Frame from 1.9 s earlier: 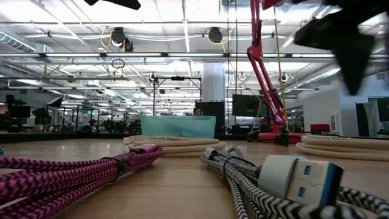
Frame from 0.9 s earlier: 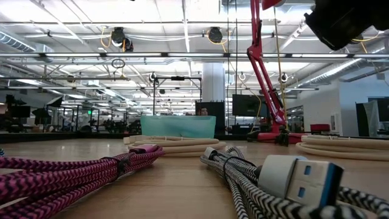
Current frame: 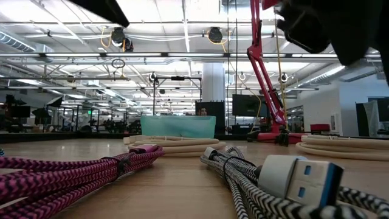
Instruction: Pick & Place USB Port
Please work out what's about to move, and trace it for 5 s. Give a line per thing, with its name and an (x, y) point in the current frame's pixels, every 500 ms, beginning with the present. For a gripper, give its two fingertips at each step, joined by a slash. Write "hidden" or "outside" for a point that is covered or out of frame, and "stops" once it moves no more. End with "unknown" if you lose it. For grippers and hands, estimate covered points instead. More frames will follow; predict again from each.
robot's left gripper: (129, 24)/(119, 20) (120, 40)/(108, 42) (117, 42)/(106, 45) (113, 45)/(101, 47) (113, 45)/(101, 47) (116, 48)/(107, 50) (101, 91)/(96, 97) (106, 98)/(107, 95) (124, 86)/(135, 80) (145, 77)/(159, 68) (147, 75)/(160, 65)
robot's right gripper: (345, 47)/outside outside outside outside outside (247, 94)/(248, 95) outside/(324, 1) outside outside outside outside

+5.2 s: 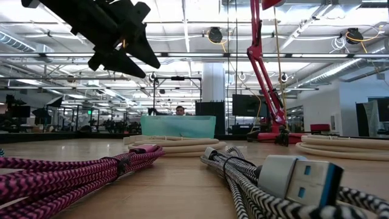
black-and-white braided USB cable: (286, 186) (286, 186) (286, 186) (286, 186) (286, 186) (286, 186) (286, 186) (286, 186) (286, 186) (284, 187) (268, 188)
robot's left gripper: (147, 75)/(160, 65) (147, 74)/(160, 65) (147, 74)/(160, 66) (147, 75)/(161, 66) (142, 105)/(154, 97) (162, 44)/(163, 23) outside outside outside outside outside
robot's right gripper: outside outside outside outside outside outside/(278, 8) outside/(247, 4) outside (258, 66)/(270, 92) (227, 106)/(248, 126) (219, 167)/(245, 181)

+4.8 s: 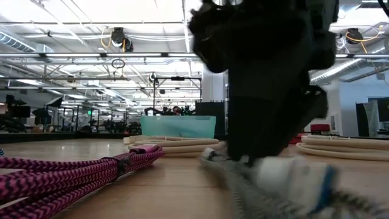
black-and-white braided USB cable: (283, 187) (247, 188) (232, 189) (232, 189) (232, 189) (232, 189) (232, 189) (232, 189) (232, 189) (232, 189) (283, 189)
robot's right gripper: (223, 139)/(247, 156) (198, 136)/(227, 159) outside/(145, 65) outside (226, 37)/(205, 59) (172, 86)/(167, 104) (229, 149)/(213, 148) (268, 166)/(246, 160) (182, 44)/(176, 71) (147, 107)/(149, 115) (208, 188)/(201, 177)

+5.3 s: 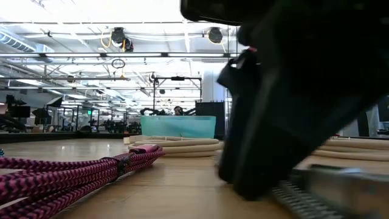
black-and-white braided USB cable: (313, 189) (343, 159) (343, 159) (345, 159) (339, 157) (336, 113) hidden hidden hidden hidden hidden
robot's right gripper: (257, 195)/(242, 181) (319, 136)/(298, 132) (370, 107)/(373, 111) (367, 146)/(380, 142) (351, 166)/(364, 164) (373, 140)/(371, 140) outside outside outside outside outside

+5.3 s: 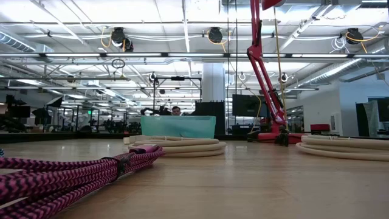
beige coiled cable: (348, 148) (348, 148) (348, 148) (348, 148) (348, 148) (348, 148) (348, 148) (348, 148) (349, 142) (347, 134) (339, 139)
robot's right gripper: outside outside outside outside outside outside (320, 67)/(325, 70) (362, 120)/(362, 120) (358, 133)/(358, 134) (358, 141)/(360, 141) (366, 140)/(367, 140)

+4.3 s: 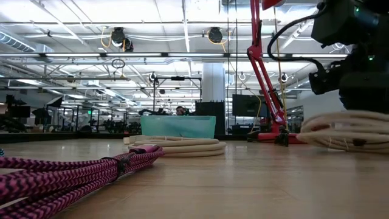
beige coiled cable: (351, 132) (342, 137) (320, 139) (240, 76) (199, 58) (174, 60) (173, 98) (182, 111) (179, 119) stops
robot's right gripper: (358, 140)/(360, 140) (357, 141)/(359, 141) (333, 133)/(336, 134) (252, 84)/(252, 84) (209, 41)/(210, 42) (189, 62)/(190, 62) (190, 99)/(190, 99) (203, 108)/(204, 108) (200, 117)/(201, 118) (201, 124)/(203, 125) (191, 111)/(199, 115)

